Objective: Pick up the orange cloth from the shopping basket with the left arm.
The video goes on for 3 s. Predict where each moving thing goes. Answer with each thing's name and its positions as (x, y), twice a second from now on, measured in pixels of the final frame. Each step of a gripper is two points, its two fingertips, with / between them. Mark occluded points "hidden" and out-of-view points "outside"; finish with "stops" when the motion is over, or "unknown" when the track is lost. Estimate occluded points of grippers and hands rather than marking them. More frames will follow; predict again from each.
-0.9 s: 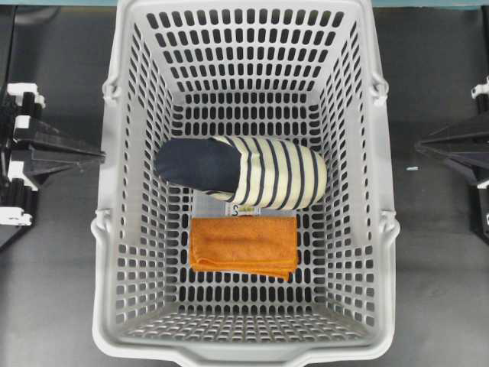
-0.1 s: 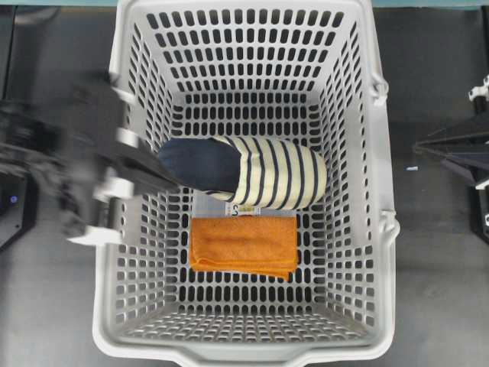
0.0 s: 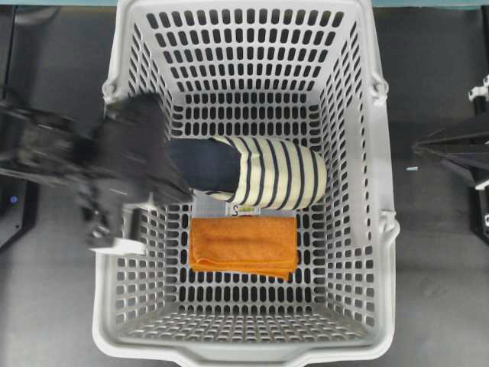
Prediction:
robot's left gripper: (202, 191)/(202, 197) (247, 195)/(245, 223) (263, 196)/(259, 257) (259, 213)/(258, 270) (253, 216)/(252, 267) (253, 234)/(252, 248) (267, 225)/(266, 240)

